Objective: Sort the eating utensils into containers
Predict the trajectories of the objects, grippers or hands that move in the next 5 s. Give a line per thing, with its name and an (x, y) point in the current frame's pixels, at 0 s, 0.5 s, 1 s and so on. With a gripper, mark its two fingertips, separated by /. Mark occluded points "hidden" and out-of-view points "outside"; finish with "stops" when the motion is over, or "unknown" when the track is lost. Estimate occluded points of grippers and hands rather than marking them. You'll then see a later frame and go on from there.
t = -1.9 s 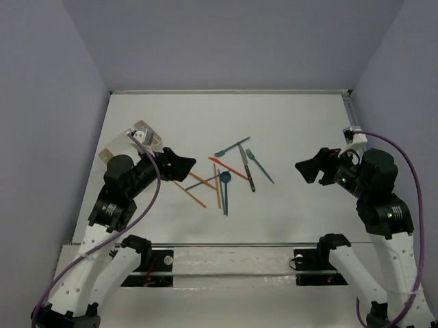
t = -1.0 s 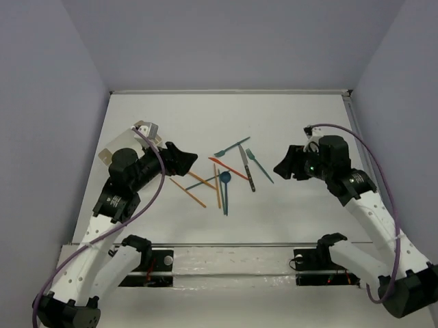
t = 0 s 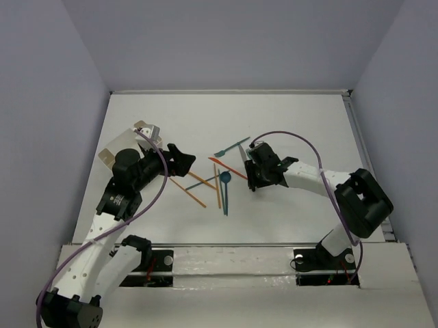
steel knife with dark handle: (247, 168) (246, 164) (245, 160) (238, 154) (228, 156) (225, 154) (227, 153) (192, 134) hidden hidden hidden
teal plastic fork: (231, 147) (230, 145) (228, 143) (222, 142) (218, 144) stops
robot's left gripper: (174, 153)/(194, 156) (173, 152)/(192, 155) (179, 157)/(195, 156) (198, 157)/(209, 156) (223, 164)/(232, 163) (230, 158)/(236, 157) (233, 158)/(235, 157) (204, 139)/(206, 138) (143, 111)/(145, 110) (132, 108)/(133, 108) (132, 105)/(133, 104)
robot's right gripper: (249, 185)/(259, 183) (251, 183)/(255, 182) (252, 181)/(254, 181) (252, 175)/(254, 175) (243, 180)/(245, 179) (235, 182)/(236, 181) (234, 178)/(236, 178) (229, 178)/(246, 170) (233, 190)/(250, 181) stops

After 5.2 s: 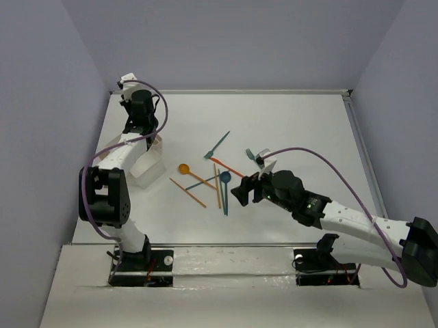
orange plastic knife: (228, 168) (228, 168) (228, 168) (228, 168) (228, 168) (228, 168) (228, 168) (229, 167) (232, 165) (232, 172) (216, 164)
robot's left gripper: (132, 104)/(134, 104) (124, 110)/(140, 102) (109, 102)/(134, 86) (135, 140)/(158, 131) (156, 156)/(177, 155) (165, 155)/(185, 156) (167, 155)/(186, 157) (167, 155)/(186, 157) (167, 155)/(186, 157) (170, 157)/(187, 157) (204, 166)/(217, 165)
robot's right gripper: (231, 189)/(247, 179) (232, 190)/(248, 180) (238, 186)/(252, 180) (238, 186)/(251, 181) (239, 178)/(247, 175) (237, 174)/(246, 170) (236, 177)/(243, 173) (237, 175)/(240, 172) (239, 176)/(240, 175) (245, 180)/(246, 179) (223, 175)/(224, 175)

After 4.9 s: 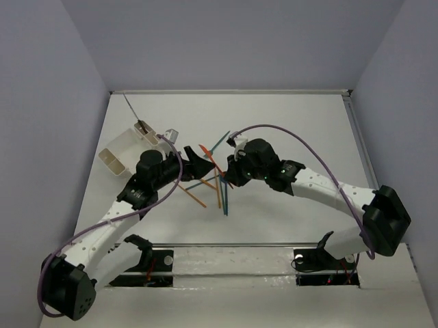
orange plastic knife: (216, 165) (217, 159) (219, 159) (220, 160) (219, 157) (200, 143) (156, 119) hidden hidden hidden hidden
robot's left gripper: (199, 164)/(213, 163) (213, 161)/(219, 160) (221, 158)/(222, 158) (223, 156)/(224, 156) (222, 154)/(223, 154) (201, 136)/(202, 136) (146, 104)/(148, 103) (131, 101)/(132, 101) (131, 102)/(133, 102) (124, 117)/(143, 108) (115, 99)/(141, 86)
robot's right gripper: (225, 176)/(226, 176) (224, 173)/(225, 173) (224, 175)/(225, 175) (224, 175)/(224, 175) (225, 174)/(227, 173) (225, 180)/(238, 172) (233, 188)/(249, 178) (234, 192)/(249, 182) (234, 192)/(249, 182) (237, 189)/(252, 179) (236, 184)/(253, 177)

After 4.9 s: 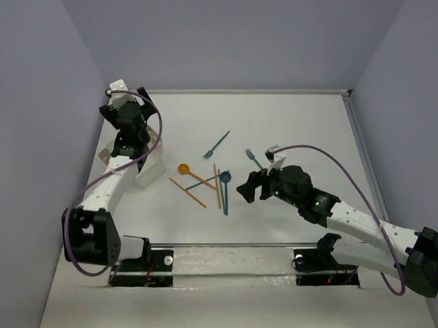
teal plastic fork: (259, 165) (259, 165) (259, 165) (260, 165) (251, 165) (239, 165) (234, 167) (235, 166) (192, 141) hidden hidden
robot's left gripper: (119, 109)/(143, 97) (129, 113)/(154, 106) (173, 160)/(190, 159) (178, 160)/(194, 161) (185, 160)/(198, 158) (214, 168)/(224, 167) (230, 162)/(237, 161) (237, 158)/(238, 158) (192, 135)/(193, 135) (137, 118)/(138, 117) (134, 111)/(135, 110)
robot's right gripper: (237, 187)/(254, 179) (245, 171)/(259, 167) (263, 170)/(274, 170) (261, 169)/(269, 168) (260, 171)/(260, 171) (245, 168)/(245, 168) (236, 175)/(236, 175) (236, 174)/(236, 174) (232, 183)/(245, 172) (235, 185)/(247, 174) (234, 186)/(246, 175)

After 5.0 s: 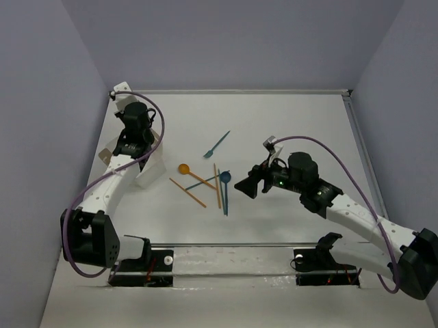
teal plastic fork: (217, 145) (217, 145) (217, 145) (217, 145) (217, 145) (217, 145) (217, 145) (217, 145) (217, 144) (226, 141) (234, 127)
robot's left gripper: (134, 111)/(135, 110) (142, 112)/(144, 112) (135, 119)/(154, 111) (131, 101)/(156, 93) (145, 138)/(170, 141) (143, 143)/(169, 147) (139, 142)/(166, 143) (140, 142)/(167, 142) (140, 142)/(167, 142) (143, 142)/(169, 143) (173, 140)/(188, 138)
robot's right gripper: (234, 186)/(246, 175) (233, 187)/(246, 175) (233, 184)/(247, 175) (224, 165)/(240, 161) (218, 157)/(234, 149) (223, 154)/(236, 140) (227, 150)/(236, 135) (220, 150)/(226, 133) (214, 149)/(216, 142) (222, 143)/(222, 142) (234, 123)/(234, 122)

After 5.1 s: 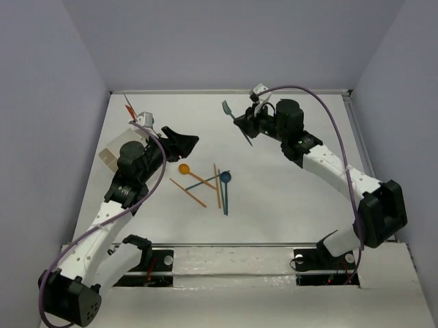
teal plastic fork: (237, 122) (235, 152) (232, 151) (226, 149) (180, 117) (142, 104) hidden hidden hidden (143, 133) (143, 133)
robot's left gripper: (186, 139)/(198, 137) (214, 145)/(226, 143) (225, 138)/(230, 138) (225, 134)/(226, 134) (181, 108)/(182, 108) (129, 96)/(130, 95) (136, 110)/(137, 109) (126, 112)/(148, 104) (131, 102)/(154, 95) (149, 149)/(172, 149) (153, 150)/(175, 151)
robot's right gripper: (234, 121)/(234, 121) (232, 150)/(233, 150) (228, 152)/(228, 152) (225, 155)/(231, 148) (230, 162)/(244, 148) (234, 168)/(248, 156) (233, 170)/(246, 158) (232, 175)/(248, 167) (228, 187)/(233, 184) (225, 190)/(230, 188) (227, 187)/(230, 187)

